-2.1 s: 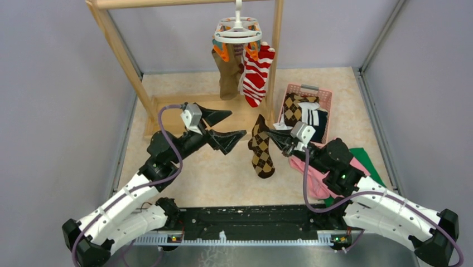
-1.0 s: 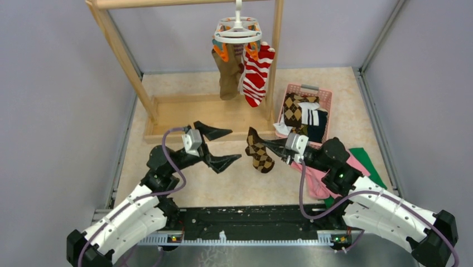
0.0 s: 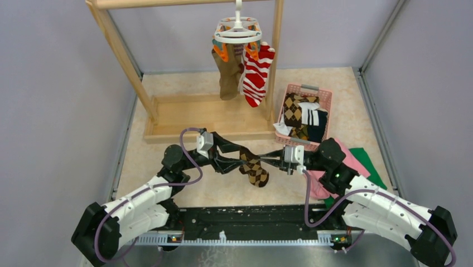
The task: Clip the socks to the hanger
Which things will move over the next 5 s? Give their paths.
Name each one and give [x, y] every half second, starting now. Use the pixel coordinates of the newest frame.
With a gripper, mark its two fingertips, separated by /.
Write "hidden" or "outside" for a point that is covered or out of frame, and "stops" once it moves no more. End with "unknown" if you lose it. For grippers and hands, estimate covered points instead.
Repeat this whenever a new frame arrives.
brown argyle sock: [253, 168] [252, 168] [248, 172] [250, 169] [254, 152] [258, 131] [253, 133] [254, 131] [254, 128] stops
robot's left gripper: [245, 148]/[247, 161] [246, 156]/[246, 156] [245, 156]/[245, 156] [243, 145]/[245, 153] [224, 104]/[235, 121] [238, 76]/[248, 85] [242, 66]/[257, 71] [242, 53]/[260, 52] [246, 51]/[264, 49] [245, 46]/[260, 44] [249, 45]/[257, 44]
robot's right gripper: [254, 157]/[254, 156] [254, 157]/[254, 156] [253, 158]/[254, 152] [254, 156]/[254, 156] [261, 130]/[261, 129] [264, 117]/[264, 116] [262, 115]/[262, 114] [262, 110]/[262, 110] stops

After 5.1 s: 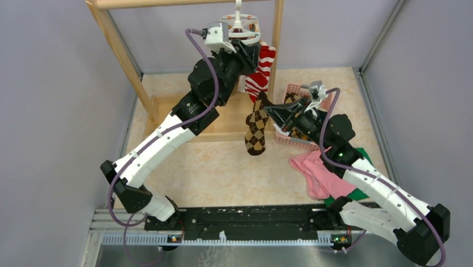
brown argyle sock: [256, 125] [256, 112] [257, 99] [254, 97] [251, 98] [252, 96] [253, 94] [252, 94] [258, 93] [268, 89] [266, 85]
robot's left gripper: [250, 45]/[258, 44] [251, 44]/[257, 44] [251, 44]/[258, 44] [251, 44]/[258, 44] [251, 45]/[257, 44] [251, 46]/[257, 45] [251, 46]/[257, 45] [244, 48]/[261, 46] [236, 65]/[257, 69] [231, 103]/[247, 119] [236, 145]/[248, 161]
robot's right gripper: [265, 106]/[265, 105] [261, 82]/[261, 81] [261, 75]/[261, 75] [259, 73]/[260, 73] [257, 71]/[257, 71] [257, 69]/[257, 68] [256, 65]/[256, 65] [257, 65]/[257, 64] [262, 69]/[263, 68] [278, 66]/[283, 64] [283, 76]/[298, 72]

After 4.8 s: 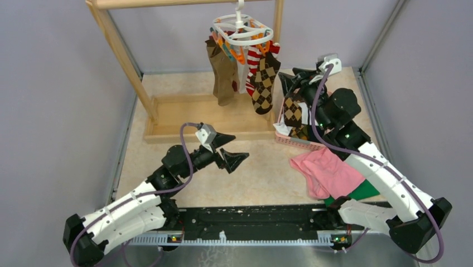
brown argyle sock: [294, 110] [294, 110] [294, 110] [294, 110] [293, 110] [298, 109] [304, 108] [293, 125] [279, 144] [265, 161] [258, 165]
robot's left gripper: [236, 137]/[248, 153] [236, 150]/[248, 165] [239, 156]/[250, 169] [239, 155]/[251, 168] [239, 156]/[251, 169] [239, 156]/[251, 168] [243, 154]/[252, 167] [243, 157]/[247, 182] [243, 154]/[247, 180] [247, 158]/[249, 181] [249, 153]/[252, 169]
robot's right gripper: [280, 72]/[293, 68] [285, 99]/[299, 94] [295, 112]/[308, 113] [291, 111]/[300, 112] [294, 111]/[295, 112] [303, 104]/[303, 104] [313, 98]/[314, 98] [300, 113]/[301, 113] [275, 147]/[275, 146] [261, 153]/[262, 153] [258, 156]/[258, 155]

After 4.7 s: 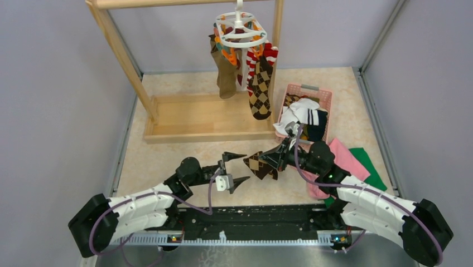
brown argyle sock: [260, 165] [257, 166] [254, 166] [250, 168] [247, 170] [252, 170] [257, 170] [257, 169] [255, 167] [254, 165] [252, 164]
robot's left gripper: [247, 156]/[250, 176] [251, 158]/[252, 161] [246, 159]/[246, 159] [244, 163]/[244, 163] [246, 164]/[246, 164] [247, 166]/[247, 166] [247, 165]/[247, 165] [231, 144]/[235, 164] [240, 144]/[243, 163] [246, 146]/[247, 152] [247, 152]/[247, 152]
robot's right gripper: [259, 155]/[259, 155] [257, 156]/[258, 156] [257, 158]/[264, 147] [263, 168]/[269, 149] [256, 176]/[258, 159] [251, 170]/[252, 163] [253, 163]/[253, 163] [263, 149]/[263, 148] [256, 152]/[256, 151] [255, 153]/[255, 152] [255, 156]/[258, 149]

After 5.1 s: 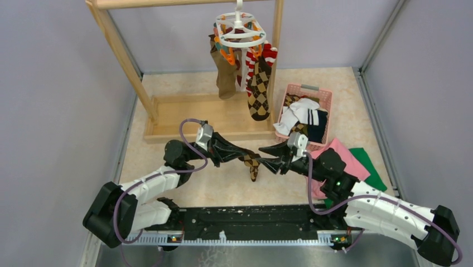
brown argyle sock: [252, 163] [252, 165] [252, 168] [251, 160] [255, 151] [256, 147] [256, 147] [256, 147] [256, 147] [254, 145] [245, 132]
robot's left gripper: [247, 152]/[247, 152] [247, 151]/[247, 151] [248, 142]/[248, 149] [233, 126]/[240, 139] [221, 93]/[234, 104] [219, 72]/[231, 75] [215, 57]/[228, 55] [225, 52]/[240, 49] [223, 50]/[237, 47] [227, 47]/[233, 46] [228, 47]/[233, 47]
robot's right gripper: [255, 157]/[258, 149] [254, 156]/[254, 155] [252, 159]/[252, 158] [254, 153]/[254, 152] [258, 142]/[259, 141] [260, 138]/[260, 137] [259, 137]/[260, 136] [260, 137]/[260, 136] [260, 137]/[260, 136] [260, 136]/[261, 136] [254, 130]/[254, 129]

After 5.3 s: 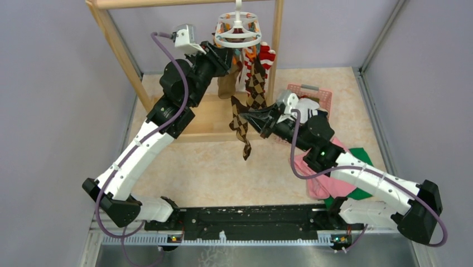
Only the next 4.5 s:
brown argyle sock: [239, 124] [242, 109] [238, 103] [236, 99] [236, 97] [233, 96] [233, 96] [233, 93] [236, 85] [237, 82]
robot's left gripper: [228, 48]/[233, 47] [227, 48]/[232, 47] [227, 47]/[232, 47] [227, 48]/[232, 47] [228, 48]/[233, 47] [228, 48]/[233, 47] [229, 49]/[233, 49] [223, 53]/[234, 51] [211, 75]/[231, 75] [226, 124]/[240, 137]
robot's right gripper: [241, 112]/[241, 112] [239, 92]/[240, 91] [236, 82]/[236, 81] [235, 79]/[236, 79] [232, 76]/[233, 75] [232, 75]/[232, 75] [232, 72]/[233, 72] [232, 73]/[233, 72] [233, 82]/[242, 75] [252, 115]/[268, 99]

